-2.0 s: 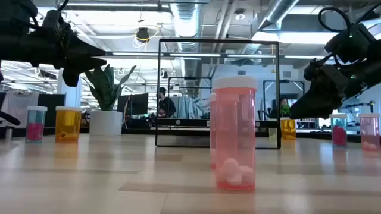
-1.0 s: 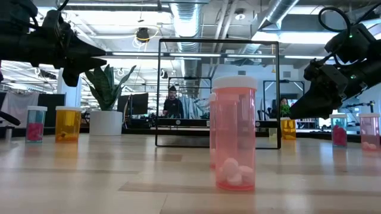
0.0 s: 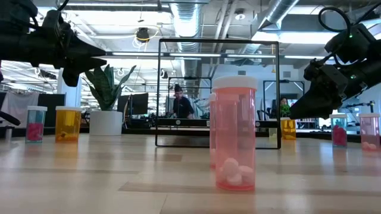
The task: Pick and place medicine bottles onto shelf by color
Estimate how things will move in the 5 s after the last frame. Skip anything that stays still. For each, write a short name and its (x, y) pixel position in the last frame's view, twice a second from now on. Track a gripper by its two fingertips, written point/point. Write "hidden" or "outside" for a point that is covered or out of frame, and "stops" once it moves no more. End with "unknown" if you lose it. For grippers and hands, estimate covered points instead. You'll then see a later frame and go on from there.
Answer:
robot's left gripper: (106, 64)/(106, 56) (106, 64)/(106, 56) (104, 51)/(101, 41) (107, 47)/(105, 38) (106, 45)/(105, 35) (119, 51)/(121, 43) (112, 91)/(119, 84) (96, 108)/(106, 103) (88, 112)/(106, 105) (74, 117)/(104, 109) (61, 130)/(95, 127)

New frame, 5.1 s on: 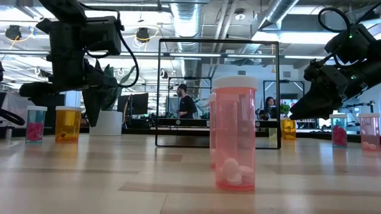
amber pill bottle with white cap: (68, 124) (68, 124) (68, 124) (68, 124) (67, 124) (70, 123) (94, 109) (127, 94) (166, 91) (178, 96) (183, 103)
robot's left gripper: (60, 130)/(94, 127) (51, 130)/(87, 128) (55, 130)/(88, 128) (59, 130)/(85, 128) (62, 130)/(82, 128) (69, 129)/(84, 128) (99, 108)/(112, 105) (129, 99)/(140, 96) (170, 91)/(179, 90) (186, 106)/(195, 105) (186, 109)/(195, 108)

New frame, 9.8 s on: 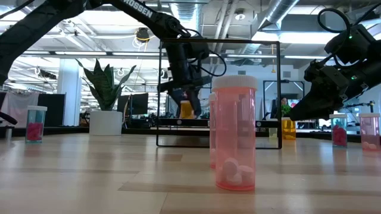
robot's left gripper: (185, 111)/(194, 111) (188, 110)/(198, 110) (188, 111)/(197, 111) (187, 112)/(198, 111) (184, 105)/(199, 105) (168, 76)/(183, 74) (126, 72)/(146, 71) (115, 70)/(137, 69) (114, 65)/(138, 60) (90, 72)/(122, 69) (48, 70)/(87, 75)

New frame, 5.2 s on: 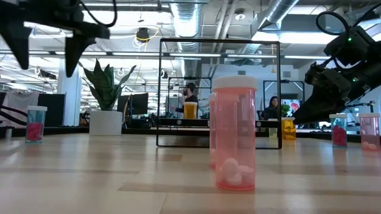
blue bottle with pink pills: (36, 124) (36, 124) (36, 124) (39, 124) (43, 124) (99, 105) (140, 103) (170, 104) (184, 107) (185, 108) (187, 109)
robot's left gripper: (30, 70)/(70, 77) (13, 106)/(59, 107) (21, 119)/(61, 120) (35, 120)/(52, 120) (41, 120)/(55, 120) (98, 104)/(107, 103) (141, 100)/(148, 100) (171, 100)/(178, 99) (183, 105)/(190, 105) (184, 106)/(191, 105) (185, 108)/(192, 107)

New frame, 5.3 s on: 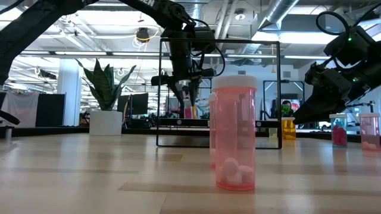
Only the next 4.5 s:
robot's left gripper: (185, 108)/(192, 107) (184, 108)/(191, 107) (185, 108)/(192, 107) (184, 109)/(191, 108) (185, 109)/(192, 108) (183, 109)/(194, 108) (180, 107)/(195, 106) (168, 89)/(183, 90) (157, 84)/(173, 85) (158, 63)/(176, 63)

